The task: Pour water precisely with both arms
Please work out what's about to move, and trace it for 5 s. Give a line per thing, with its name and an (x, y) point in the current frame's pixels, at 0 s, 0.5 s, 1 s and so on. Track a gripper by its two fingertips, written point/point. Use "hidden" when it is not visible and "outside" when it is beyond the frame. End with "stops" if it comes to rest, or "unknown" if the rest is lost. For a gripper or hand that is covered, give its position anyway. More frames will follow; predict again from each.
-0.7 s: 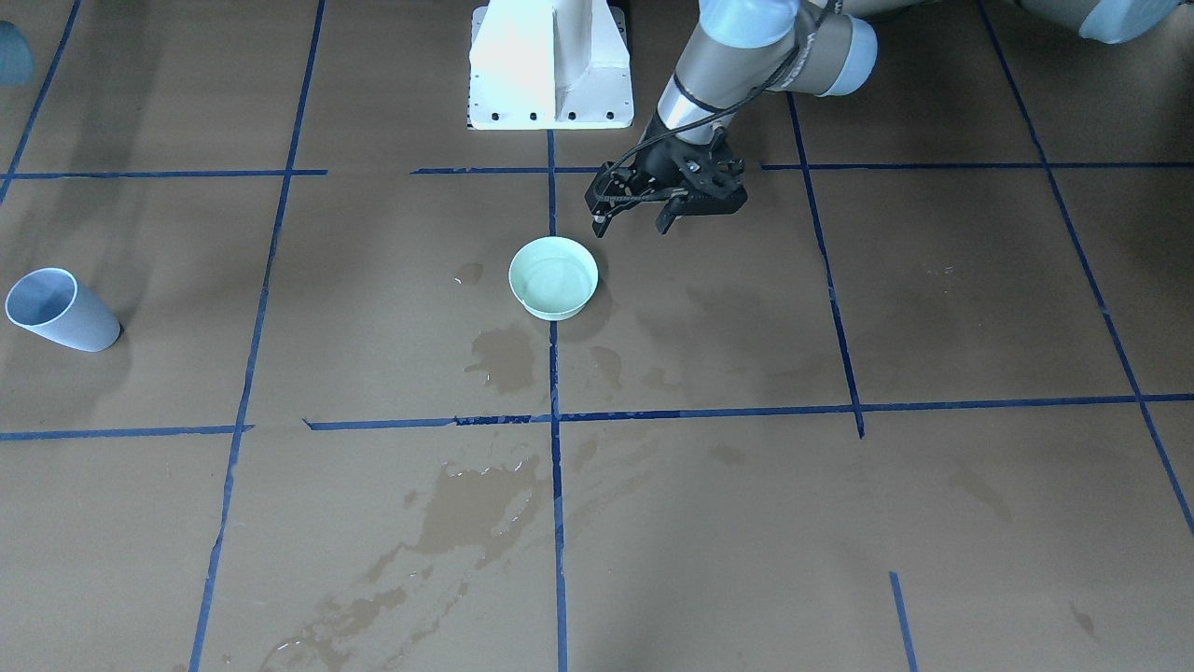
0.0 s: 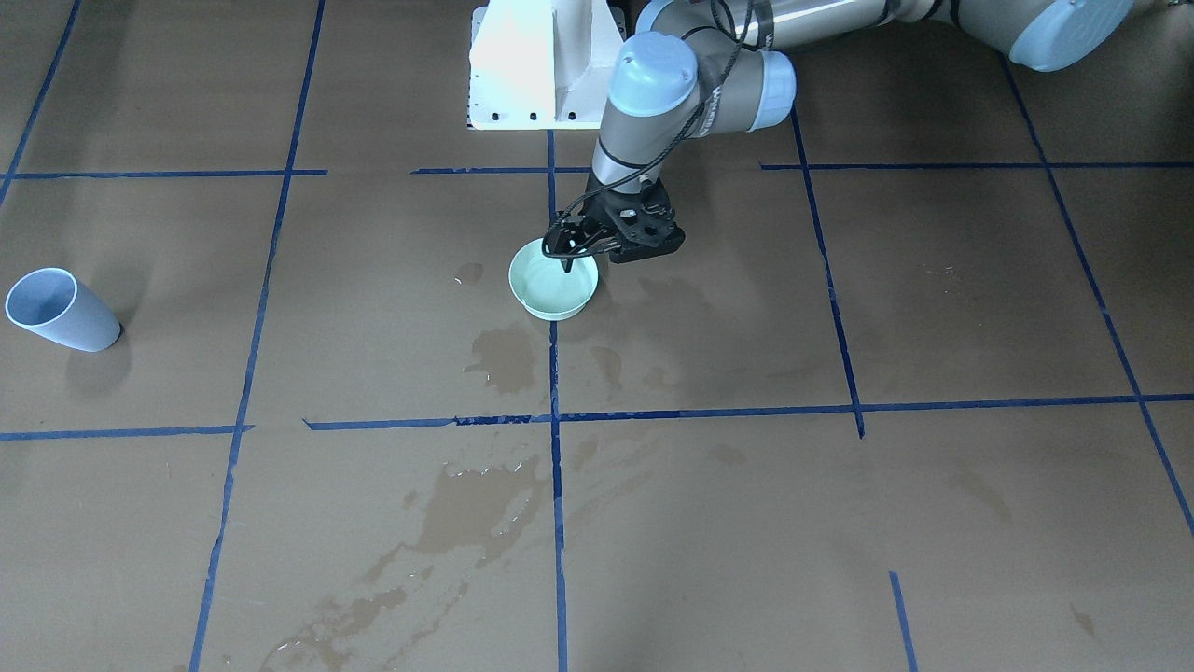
pale green bowl: (554, 278) (555, 278) (556, 278) (575, 272) (606, 263) (713, 262) (868, 267) (935, 266) (982, 266) stops
robot's left gripper: (612, 258)/(556, 269) (602, 268)/(567, 275) (598, 275)/(588, 277) (596, 279)/(595, 279) (650, 263)/(648, 263) (762, 272)/(760, 272) (900, 279)/(897, 279) (997, 286)/(996, 285) (1015, 277)/(1013, 276) (1017, 282)/(1012, 280) (1025, 291)/(1005, 284)

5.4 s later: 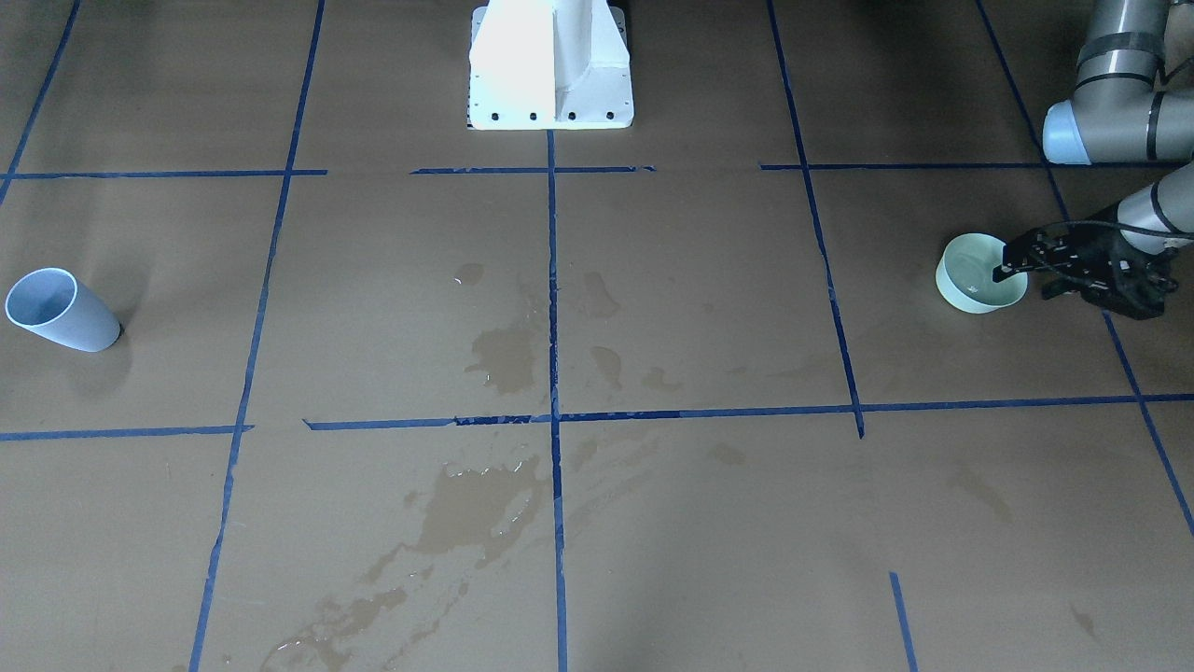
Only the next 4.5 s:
robot's left gripper: (1048, 290)/(1002, 274) (1169, 272)/(1108, 260) outside/(1165, 247) outside outside outside stops

